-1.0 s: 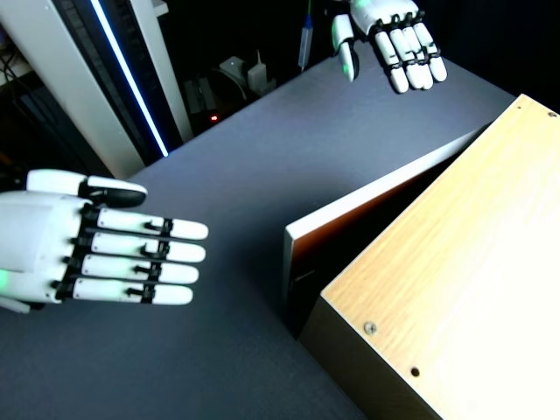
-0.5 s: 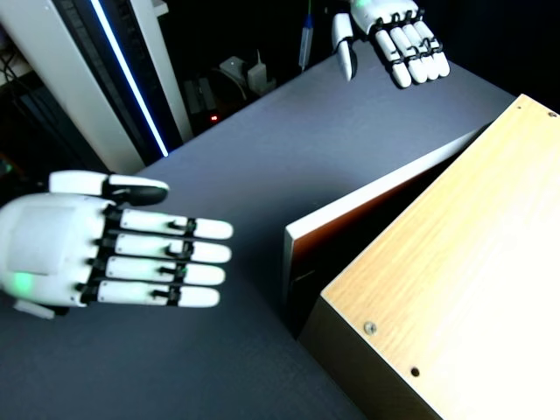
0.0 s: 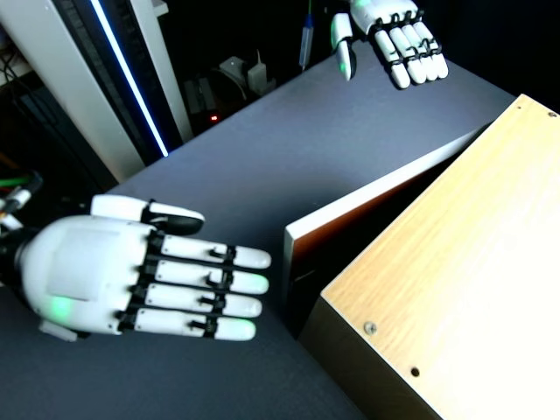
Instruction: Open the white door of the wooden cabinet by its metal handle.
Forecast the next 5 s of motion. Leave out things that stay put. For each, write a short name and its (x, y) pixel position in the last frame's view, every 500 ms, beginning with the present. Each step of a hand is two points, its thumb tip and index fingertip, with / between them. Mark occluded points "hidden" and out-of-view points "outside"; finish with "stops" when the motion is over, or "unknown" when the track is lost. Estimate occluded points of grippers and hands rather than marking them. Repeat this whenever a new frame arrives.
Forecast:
white cabinet door with brown inner face: (367, 222) (367, 222) (366, 219) (359, 205) (355, 195) (353, 180) (353, 165) (360, 148) (367, 137) (375, 129) (381, 125)
left robot hand: (204, 220)/(270, 260) (219, 227)/(287, 271) (231, 215)/(303, 268) (227, 194)/(301, 233) (216, 180)/(290, 204) (207, 147)/(283, 171) (202, 132)/(276, 139) (217, 112)/(289, 109) (232, 93)/(302, 82) (246, 70)/(312, 54) (255, 61)/(318, 44)
right robot hand: (348, 81)/(405, 87) (347, 81)/(404, 89) (346, 82)/(404, 88) (346, 82)/(402, 88) (351, 82)/(404, 87) (352, 80)/(408, 83) (355, 79)/(410, 81) (359, 78)/(413, 79) (359, 77)/(415, 79) (361, 75)/(408, 72) (358, 76)/(406, 74)

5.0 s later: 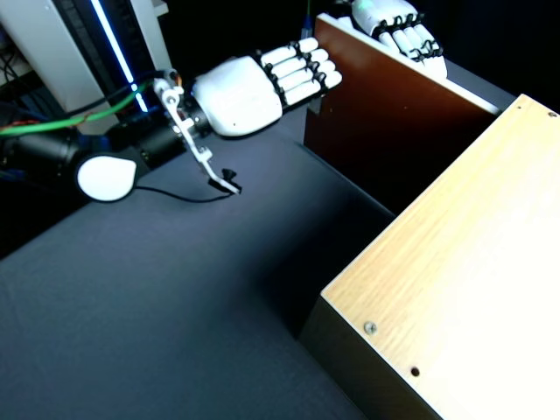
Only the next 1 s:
robot's right hand: (295, 62) (300, 52) (303, 52)

